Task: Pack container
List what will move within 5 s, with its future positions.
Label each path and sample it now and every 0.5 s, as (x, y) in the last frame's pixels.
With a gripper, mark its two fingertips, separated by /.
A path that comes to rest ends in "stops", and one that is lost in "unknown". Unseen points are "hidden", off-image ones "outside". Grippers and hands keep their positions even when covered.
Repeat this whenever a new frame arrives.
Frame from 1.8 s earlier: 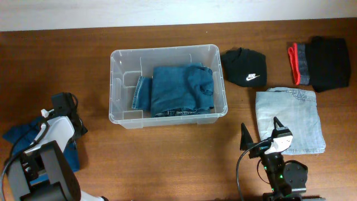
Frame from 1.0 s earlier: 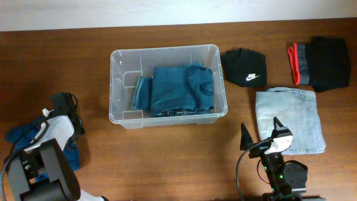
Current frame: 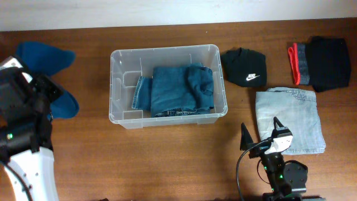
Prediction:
dark blue garment: (47, 79) (92, 66) (126, 64) (138, 76) (138, 80) (147, 85) (157, 90) stops
robot's left gripper: (41, 82)/(44, 80) (80, 60)/(84, 59) (125, 62)/(128, 61) (116, 71)/(120, 71) (122, 75)/(129, 74) (124, 73)/(145, 70) (121, 63)/(151, 59) (149, 70)/(173, 68) (178, 90)/(178, 90) (182, 90)/(182, 90) (162, 63)/(162, 63)

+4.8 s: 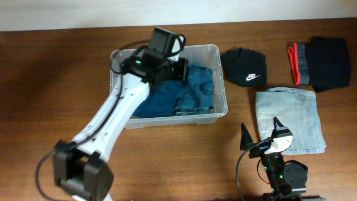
robot's left gripper: (181, 66)/(181, 66) (162, 78)/(162, 78) (170, 86)/(170, 86) (159, 86)/(159, 86) (162, 99)/(162, 99) (163, 102)/(174, 102) (131, 66)/(159, 65) (52, 73)/(82, 58) (22, 87)/(49, 66) stops
robot's right gripper: (243, 124)/(271, 119) (243, 124)/(271, 119) (243, 124)/(271, 119) (243, 124)/(271, 119) (243, 124)/(271, 119) (243, 124)/(271, 119) (243, 124)/(271, 119) (243, 124)/(271, 119) (243, 124)/(271, 119) (242, 123)/(264, 120) (257, 109)/(285, 106)

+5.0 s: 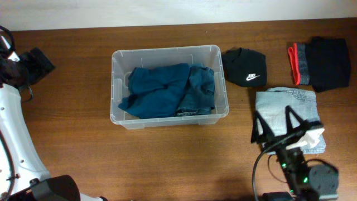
folded light blue jeans: (289, 121) (289, 121) (289, 121) (289, 121) (289, 121) (289, 121) (291, 121) (296, 121) (303, 121) (311, 122) (311, 122)
robot's right gripper: (257, 109)/(285, 106) (283, 88)/(321, 89) (273, 92)/(305, 92) (260, 107)/(288, 108) (258, 108)/(286, 107) (255, 122)/(281, 122) (261, 120)/(287, 121) (271, 117)/(297, 121) (280, 114)/(306, 121) (286, 115)/(311, 125) (306, 79)/(331, 95)

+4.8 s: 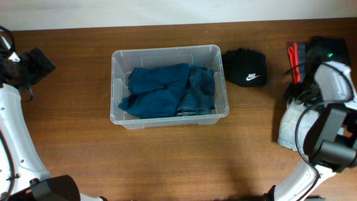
folded light blue jeans: (311, 122) (311, 122) (311, 123) (311, 123) (311, 123) (309, 122) (302, 115) (298, 108) (304, 97) (302, 81) (252, 49)
robot's right gripper: (291, 101)/(317, 113) (329, 86)/(348, 106) (331, 104)/(344, 121) (338, 121)/(351, 140) (331, 128)/(344, 146) (324, 126)/(334, 142) (310, 115)/(321, 129) (310, 121)/(312, 124) (308, 109)/(308, 110) (324, 79)/(324, 79) (260, 41)/(260, 41)

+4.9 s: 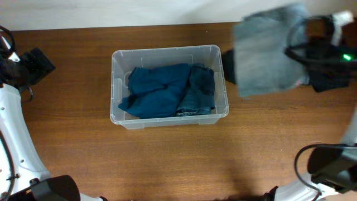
folded light blue jeans: (271, 50) (180, 42) (149, 67) (141, 75) (146, 82) (149, 85) stops
robot's right gripper: (280, 49)/(280, 49) (181, 37)/(181, 37) (141, 64)/(141, 64) (131, 69)/(132, 70) (150, 79)/(158, 80) (156, 77)/(179, 77) (166, 65)/(166, 65) (158, 85)/(158, 85) (148, 85)/(148, 85) (149, 94)/(149, 94) (146, 93)/(146, 93)

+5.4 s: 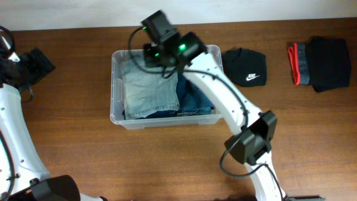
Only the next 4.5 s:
robot's right gripper: (153, 55)/(155, 55) (162, 69)/(163, 68) (168, 73)/(169, 73) (165, 74)/(167, 74) (165, 106)/(167, 106) (166, 96)/(171, 95) (242, 48)/(272, 57) (291, 41)/(309, 62) (345, 57)/outside (335, 61)/(353, 67)

